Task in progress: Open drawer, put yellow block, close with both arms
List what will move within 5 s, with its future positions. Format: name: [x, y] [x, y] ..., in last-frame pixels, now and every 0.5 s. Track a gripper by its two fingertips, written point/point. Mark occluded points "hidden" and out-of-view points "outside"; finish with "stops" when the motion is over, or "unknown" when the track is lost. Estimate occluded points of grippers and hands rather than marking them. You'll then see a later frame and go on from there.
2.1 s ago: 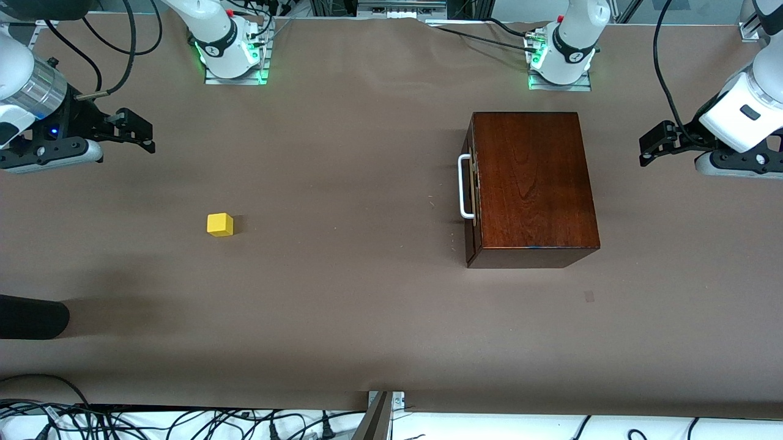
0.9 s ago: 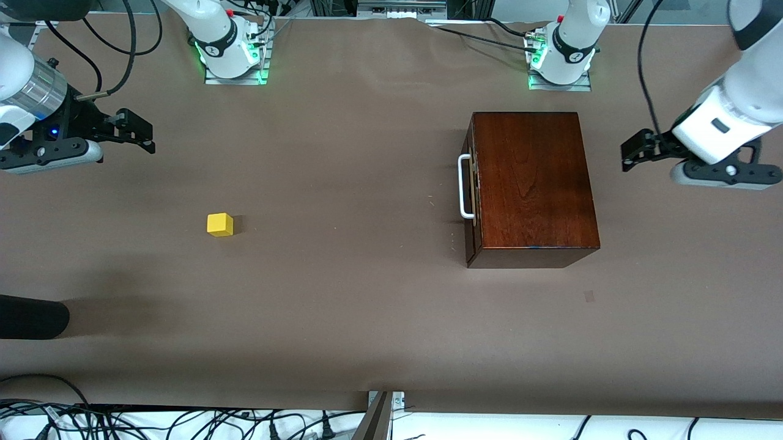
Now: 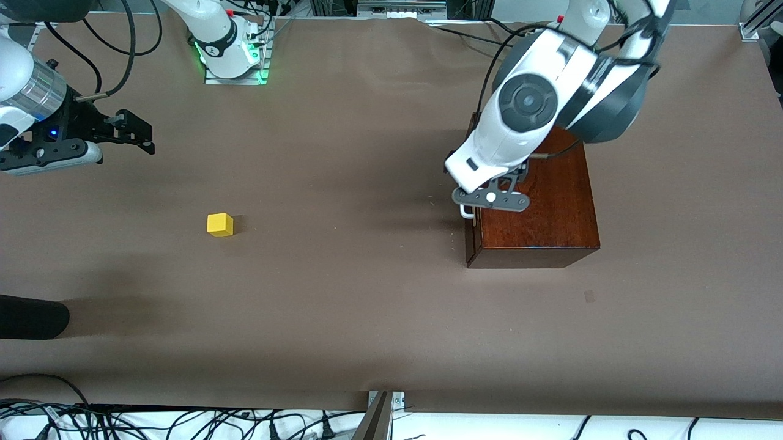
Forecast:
wooden drawer with white handle: [522, 186] [522, 186] [522, 186] [522, 186] [522, 186] [518, 186] [501, 186] [488, 186] [484, 186] stops
robot's left gripper: [458, 174]/[499, 179] [426, 175]/[463, 183] [417, 163]/[453, 170] [431, 171]/[466, 175] [433, 179]/[466, 183] [429, 186]/[462, 190] [404, 185]/[437, 189] [393, 183]/[425, 188] stops

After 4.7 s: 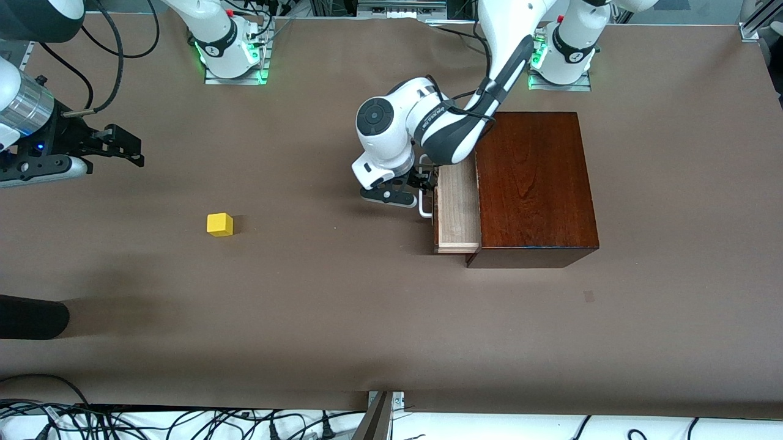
robot's left gripper: [390, 185]/[422, 190] [385, 184]/[417, 189] [387, 182]/[419, 187] [388, 177]/[419, 182] [401, 187]/[441, 188] [479, 198]/[527, 191] [540, 184]/[592, 182] [600, 170]/[651, 171] [620, 171]/[671, 169] [621, 162]/[672, 163] [616, 169]/[665, 170]
robot's right gripper: [94, 169]/[141, 163] [101, 171]/[147, 164] [102, 170]/[148, 164] [103, 170]/[149, 163] [111, 176]/[155, 169] [141, 201]/[180, 196] [164, 218]/[200, 215] [181, 224]/[214, 221] [194, 224]/[226, 223] [201, 226]/[232, 224] [211, 226]/[230, 225]

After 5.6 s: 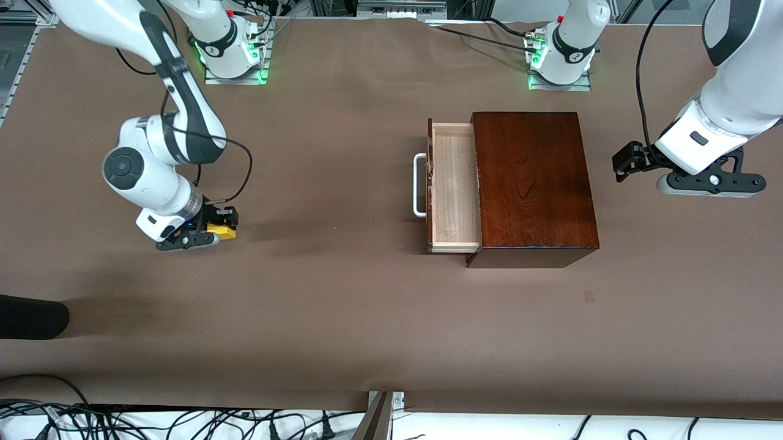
yellow block: [221, 227] [254, 206] [341, 177] [426, 155] [443, 160] [447, 168] stops
robot's right gripper: [212, 229]/[232, 227] [236, 217]/[258, 209] [331, 181]/[349, 164] [421, 164]/[427, 144] [450, 168]/[449, 150] [448, 177]/[445, 159] [448, 180]/[444, 163] [447, 184]/[444, 167] [447, 190]/[444, 160] [421, 189]/[427, 155] [301, 218]/[330, 179]

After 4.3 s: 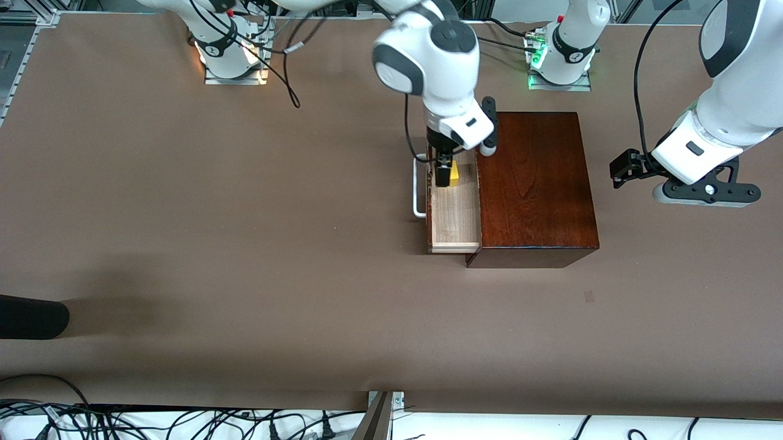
yellow block: [447, 174] [447, 174] [447, 174] [447, 174] [447, 174] [447, 174] [447, 174] [447, 174] [476, 174] hidden hidden
wooden drawer with white handle: [477, 186] [477, 186] [477, 186] [477, 186] [477, 186] [477, 186] [477, 186] [477, 186] [508, 186] [522, 186] [522, 186]
robot's left gripper: [617, 183]/[667, 185] [617, 185]/[667, 188] [616, 186]/[665, 189] [568, 180]/[615, 191] [512, 178]/[549, 205] [437, 162]/[447, 199] [399, 177]/[396, 210] [408, 171]/[402, 203] [438, 176]/[435, 208] [456, 179]/[455, 212] [450, 164]/[464, 199]
robot's right gripper: [441, 185]/[443, 153] [353, 217]/[373, 179] [205, 212]/[247, 174] [107, 165]/[157, 147] [87, 164]/[136, 149] [92, 163]/[142, 152] [91, 167]/[140, 156] stops

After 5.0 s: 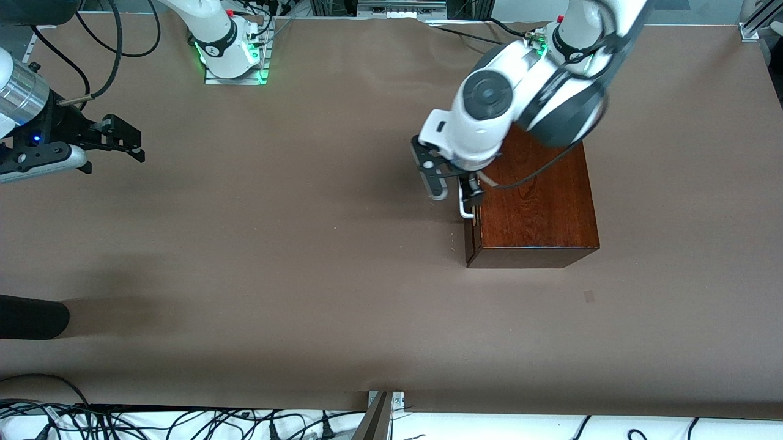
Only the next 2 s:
robot's left gripper: [452, 163]/[467, 198] [508, 168]/[543, 198] [567, 198]/[618, 205] [653, 174]/[704, 174] [641, 177]/[690, 176]

